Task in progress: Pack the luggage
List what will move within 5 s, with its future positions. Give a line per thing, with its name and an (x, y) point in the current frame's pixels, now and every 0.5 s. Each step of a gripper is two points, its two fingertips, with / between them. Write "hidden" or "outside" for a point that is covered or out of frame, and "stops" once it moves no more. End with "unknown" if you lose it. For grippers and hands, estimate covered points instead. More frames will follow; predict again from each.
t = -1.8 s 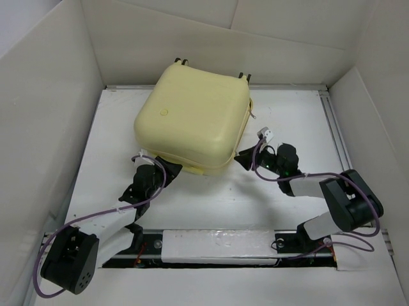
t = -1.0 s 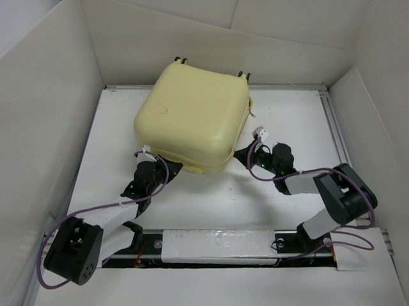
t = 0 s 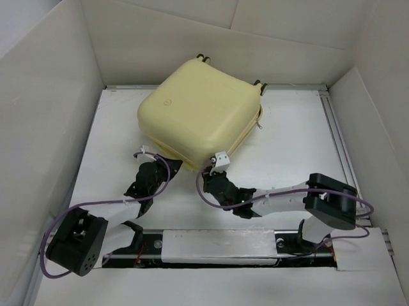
pale yellow hard-shell suitcase: (200, 113) (202, 119) (204, 125) (204, 128) (204, 128) (202, 127) stops
robot's left gripper: (179, 162)/(181, 160) (194, 172)/(195, 171) (188, 172)/(196, 170) (165, 114)/(182, 104) (139, 118)/(149, 105) (144, 134)/(151, 123) (142, 148)/(153, 140) (149, 162)/(154, 159) (149, 158)/(160, 151) (147, 156)/(161, 148) (149, 145)/(154, 142)
robot's right gripper: (201, 173)/(201, 173) (197, 176)/(197, 176) (218, 194)/(223, 193) (240, 176)/(240, 176) (267, 148)/(267, 148) (251, 127)/(251, 127) (244, 107)/(253, 106) (254, 168)/(254, 168) (244, 177)/(251, 173) (241, 165)/(247, 161) (241, 164)/(241, 164)

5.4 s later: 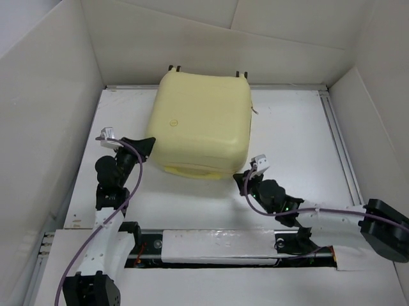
pale yellow hard-shell suitcase: (201, 126) (209, 123) (215, 121) (220, 120) (225, 117) (222, 114) (218, 112) (217, 111) (217, 111) (214, 116) (203, 126)
robot's left gripper: (153, 139)/(154, 138) (158, 149)/(164, 146) (152, 156)/(166, 146) (165, 150)/(169, 147) (176, 144)/(180, 142) (185, 161)/(195, 156) (180, 167)/(191, 158) (182, 155)/(188, 149) (186, 147)/(188, 145) (188, 162)/(190, 160) (201, 180)/(204, 177)
robot's right gripper: (233, 175)/(233, 175) (242, 170)/(242, 170) (266, 156)/(266, 156) (257, 165)/(257, 165) (249, 162)/(249, 162) (240, 156)/(240, 156) (230, 175)/(237, 172) (225, 183)/(230, 180) (223, 184)/(231, 180) (228, 170)/(237, 167) (245, 166)/(255, 162)

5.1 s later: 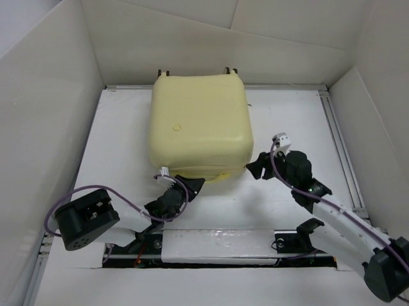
pale yellow hard-shell suitcase: (201, 128) (201, 128) (200, 127) (199, 126) (198, 125) (202, 126) (214, 127) (228, 126) (229, 128) (228, 128) (215, 125)
robot's left gripper: (201, 181)/(204, 178) (199, 181)/(202, 179) (198, 180)/(201, 178) (199, 180)/(202, 178) (199, 179)/(202, 176) (202, 177)/(205, 174) (217, 180)/(221, 178) (222, 186)/(229, 182) (199, 168)/(213, 165) (149, 129)/(164, 113) (164, 153)/(172, 142)
robot's right gripper: (247, 164)/(257, 161) (241, 168)/(247, 165) (238, 167)/(243, 164) (237, 169)/(241, 167) (237, 168)/(237, 168) (235, 168)/(235, 168) (223, 177)/(223, 177) (210, 179)/(223, 172) (247, 142)/(247, 142) (284, 129)/(294, 132) (261, 117)/(268, 116)

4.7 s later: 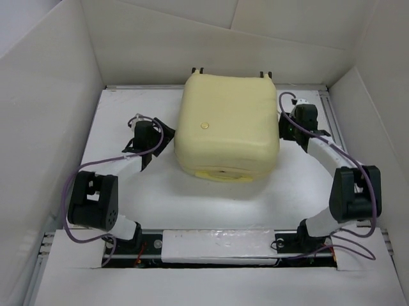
pale yellow hard-shell suitcase: (228, 128) (203, 122) stops
robot's left gripper: (166, 144)/(177, 132) (168, 168)/(177, 159) (164, 164)/(173, 157) (158, 168)/(167, 158) (162, 165)/(169, 158) (166, 160)/(170, 157) (169, 162)/(175, 157) (173, 167)/(182, 163) (175, 168)/(184, 165) (168, 156)/(178, 155) (175, 171)/(186, 171)
robot's right gripper: (273, 132)/(282, 133) (246, 98)/(255, 96) (245, 95)/(252, 92) (244, 167)/(254, 164) (237, 159)/(245, 159) (249, 160)/(249, 160) (245, 163)/(255, 162) (242, 158)/(245, 158) (248, 161)/(248, 161) (247, 167)/(252, 167) (249, 159)/(255, 159)

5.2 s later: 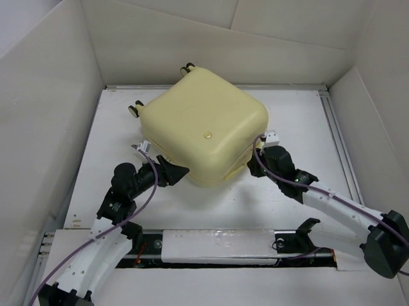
robot's left gripper: (178, 168)/(188, 169) (182, 170)/(192, 171) (156, 98)/(172, 95) (198, 85)/(219, 80) (187, 164)/(193, 163) (197, 175)/(203, 174) (205, 174)/(211, 174) (211, 174)/(226, 173) (153, 128)/(169, 114) (135, 128)/(144, 110) (141, 125)/(146, 107)
robot's right gripper: (248, 163)/(252, 162) (243, 158)/(248, 157) (245, 155)/(247, 154) (244, 154)/(244, 154) (245, 154)/(245, 154) (246, 157)/(246, 157) (229, 183)/(229, 183) (224, 184)/(224, 184) (224, 187)/(224, 187) (225, 190)/(225, 190) (226, 192)/(226, 192)

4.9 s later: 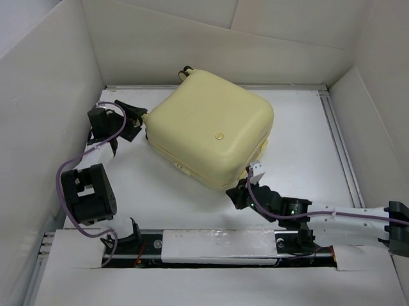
pale yellow hard-shell suitcase: (209, 128) (209, 128) (201, 128) (195, 124) (189, 121) (189, 120) (189, 120) (189, 119) (187, 120) (186, 120) (192, 122)
robot's left gripper: (139, 127)/(145, 109) (145, 120)/(147, 108) (139, 131)/(142, 119) (135, 152)/(141, 142) (136, 155)/(142, 144) (136, 154)/(142, 143) (136, 153)/(142, 143) (136, 152)/(143, 143) (135, 151)/(142, 142) (131, 151)/(137, 143) (139, 156)/(145, 148)
robot's right gripper: (226, 192)/(226, 192) (222, 199)/(234, 194) (230, 170)/(244, 166) (242, 149)/(255, 144) (257, 152)/(260, 151) (248, 149)/(252, 146) (245, 143)/(249, 139) (247, 141)/(247, 140) (240, 148)/(240, 148) (237, 147)/(237, 147) (218, 162)/(218, 162)

